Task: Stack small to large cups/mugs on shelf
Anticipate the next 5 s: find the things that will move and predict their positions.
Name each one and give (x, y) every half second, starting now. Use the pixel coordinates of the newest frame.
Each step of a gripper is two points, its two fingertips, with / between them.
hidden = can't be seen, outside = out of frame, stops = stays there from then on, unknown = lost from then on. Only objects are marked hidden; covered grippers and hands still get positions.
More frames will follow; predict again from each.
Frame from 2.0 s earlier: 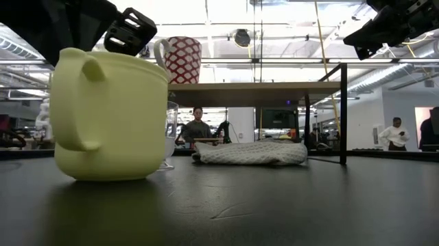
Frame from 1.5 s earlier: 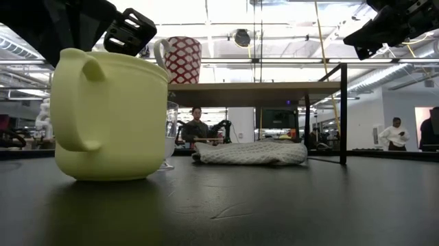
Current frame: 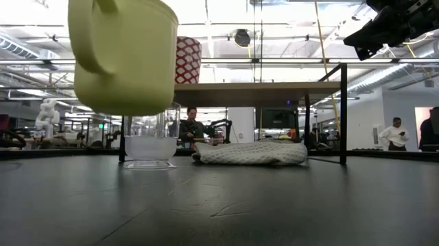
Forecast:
light green mug: (124, 51) (138, 24) (142, 17) (149, 20) (177, 31) (186, 41) (196, 50) (197, 48) (199, 34) (204, 11) (202, 14)
left gripper: (82, 10)/(92, 7) outside outside outside outside outside (178, 23)/(185, 20) (178, 21)/(185, 17) (180, 12)/(187, 9) outside outside

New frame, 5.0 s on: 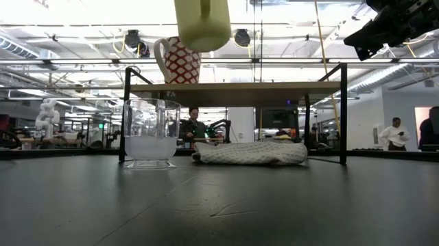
light green mug: (202, 14) (209, 18) (219, 24) (225, 45) (222, 49) (222, 53) (222, 58) (222, 56) (221, 51) (236, 55) (239, 57)
left gripper: outside outside (207, 2)/(211, 0) (216, 26)/(220, 23) (213, 30)/(217, 27) (214, 35)/(218, 32) (214, 40)/(219, 38) (214, 39)/(219, 36) (214, 32)/(218, 29) (230, 37)/(234, 34) (234, 40)/(238, 37)

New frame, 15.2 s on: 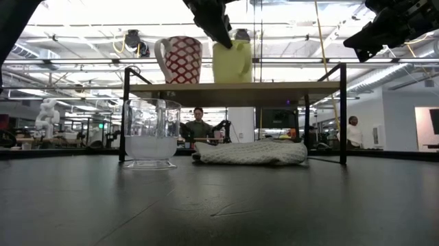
left gripper: (228, 49)/(233, 46) (223, 45)/(227, 42) (222, 43)/(226, 41) (222, 43)/(226, 40) (222, 42)/(226, 39) (220, 41)/(225, 38) (219, 40)/(223, 36) (214, 23)/(218, 20) (206, 9)/(210, 7) outside outside

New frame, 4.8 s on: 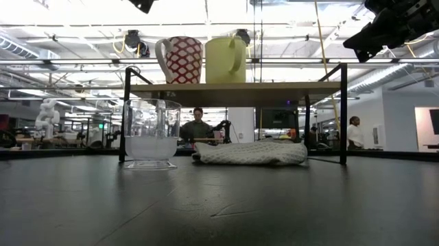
left gripper: outside outside outside (109, 35)/(113, 31) (103, 57)/(108, 55) (102, 66)/(107, 64) (102, 64)/(107, 63) (103, 58)/(108, 57) (105, 49)/(110, 47) (106, 40)/(111, 38) (127, 42)/(132, 38)

